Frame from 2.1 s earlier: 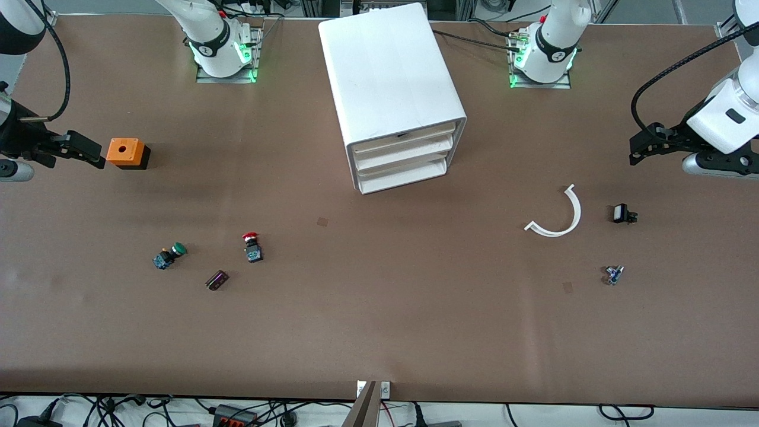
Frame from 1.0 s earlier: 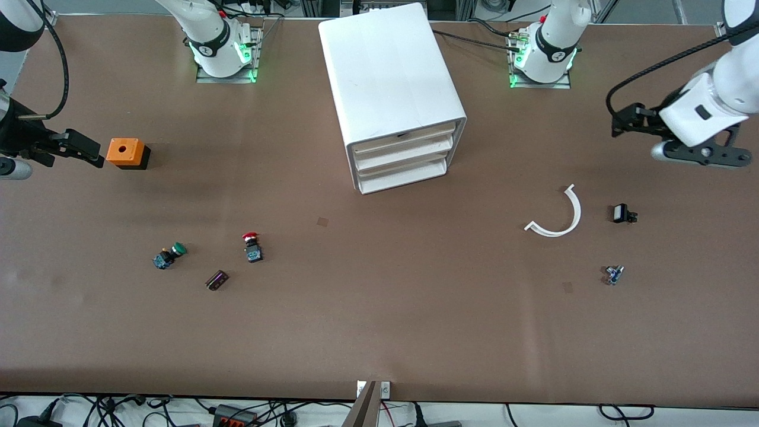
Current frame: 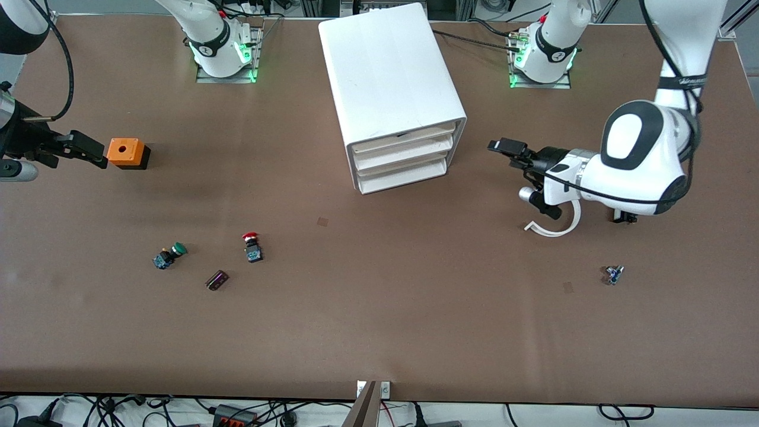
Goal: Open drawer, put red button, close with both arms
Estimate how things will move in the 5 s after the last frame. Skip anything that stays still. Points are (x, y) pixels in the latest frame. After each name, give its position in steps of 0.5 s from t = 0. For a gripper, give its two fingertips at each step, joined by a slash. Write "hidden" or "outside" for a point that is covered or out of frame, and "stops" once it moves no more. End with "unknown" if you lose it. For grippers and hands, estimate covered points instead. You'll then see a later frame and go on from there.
white drawer: (397, 117) (397, 117) (397, 117) (398, 120) (406, 156) (411, 177) stops
robot's left gripper: (489, 146)/(508, 161) (444, 152)/(457, 171) (433, 144)/(438, 160) (431, 149)/(432, 152) (442, 183)/(442, 186) (451, 209)/(454, 220) (479, 200)/(495, 215) (542, 188)/(575, 198) (604, 164)/(652, 175) (610, 162)/(657, 170) (619, 162)/(668, 164)
robot's right gripper: (58, 164)/(104, 165) (76, 174)/(120, 173) (112, 188)/(154, 185) (118, 192)/(160, 188) (126, 204)/(167, 200) (148, 213)/(185, 209) (201, 241)/(235, 235) (221, 257)/(252, 246) (239, 254)/(268, 242) (244, 254)/(259, 248) (241, 275)/(255, 268)

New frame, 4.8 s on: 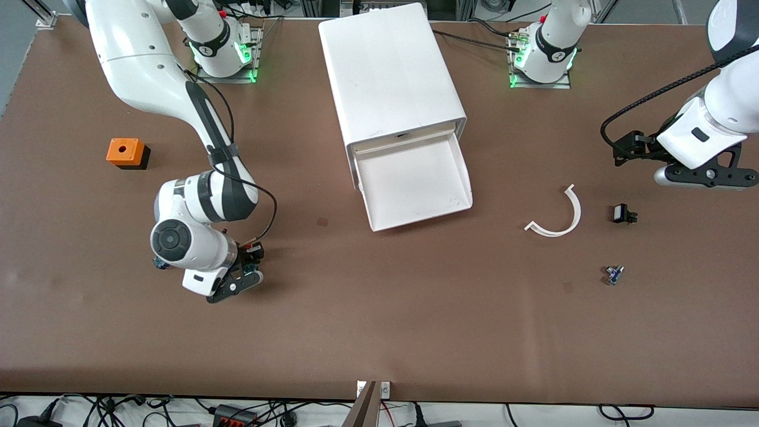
red push button: (251, 251) (278, 248) (369, 203) (403, 185) hidden hidden hidden hidden (410, 192) stops
robot's left gripper: (618, 162)/(666, 165) (623, 164)/(673, 166) (618, 164)/(667, 166) (614, 162)/(662, 163) (614, 161)/(662, 162) (614, 158)/(662, 160) (594, 145)/(640, 148) (558, 161)/(600, 167) (489, 210)/(525, 208) (434, 238)/(468, 235) (409, 229)/(441, 224)
robot's right gripper: (242, 266)/(255, 260) (274, 270)/(289, 260) (355, 227)/(371, 218) (386, 206)/(401, 200) (402, 201)/(417, 195) (404, 201)/(418, 196) (397, 200)/(422, 191) (345, 213)/(386, 204) (233, 244)/(277, 241) (156, 236)/(198, 236) (83, 228)/(127, 230)

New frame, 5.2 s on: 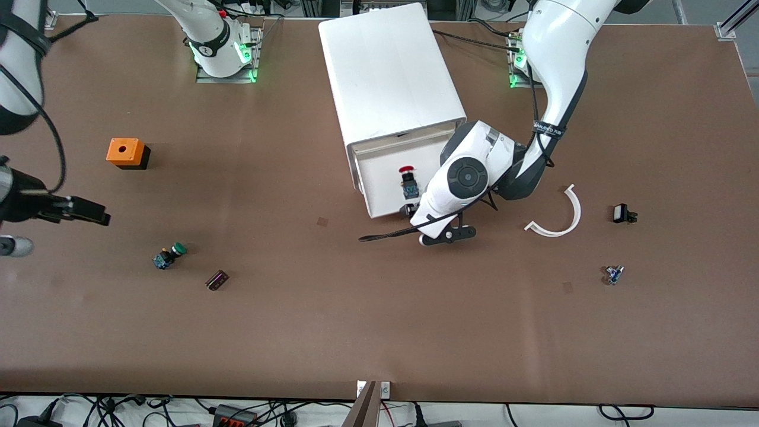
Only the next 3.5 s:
red push button: (408, 183) (400, 158) hidden hidden hidden hidden hidden hidden
white drawer: (408, 166) (401, 137) (398, 121) stops
robot's left gripper: (409, 214)/(441, 209) (403, 184)/(435, 180) (399, 169)/(431, 166) (397, 163)/(429, 160) (415, 188)/(449, 184) (508, 217)/(548, 213) (589, 175)/(636, 179) (625, 159)/(672, 163)
robot's right gripper: (62, 217)/(106, 220) (42, 196)/(87, 196) (56, 177)/(99, 178) (63, 165)/(106, 165) (64, 159)/(107, 159) stops

